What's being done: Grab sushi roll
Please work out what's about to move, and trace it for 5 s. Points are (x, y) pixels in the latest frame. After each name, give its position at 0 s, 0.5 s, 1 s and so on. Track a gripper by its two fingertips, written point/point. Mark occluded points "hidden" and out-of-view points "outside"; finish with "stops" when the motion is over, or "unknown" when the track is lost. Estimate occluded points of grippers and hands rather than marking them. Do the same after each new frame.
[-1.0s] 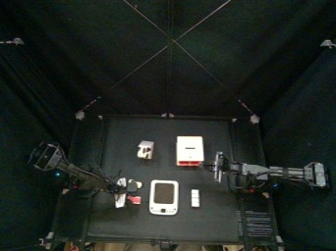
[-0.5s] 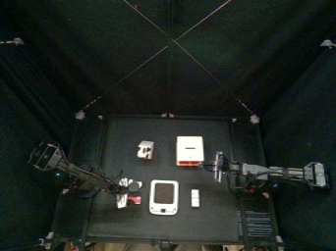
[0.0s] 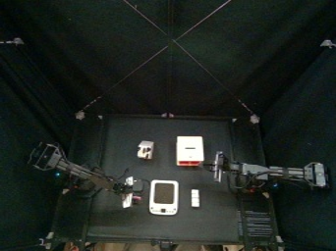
robot's left gripper: (145, 192)/(143, 204) (153, 185)/(150, 197) (149, 181)/(145, 193) (140, 173)/(137, 185) (140, 170)/(137, 182) (140, 168)/(137, 181) (138, 169)/(135, 182) (139, 167)/(137, 179) stops
robot's right gripper: (200, 165)/(200, 165) (196, 169)/(196, 169) (196, 172)/(196, 172) (195, 174)/(195, 174) (197, 176)/(197, 176) (196, 180)/(196, 180) (196, 187)/(196, 187) (198, 189)/(200, 189) (192, 194)/(203, 193) (189, 197)/(199, 195) (189, 196)/(200, 195)

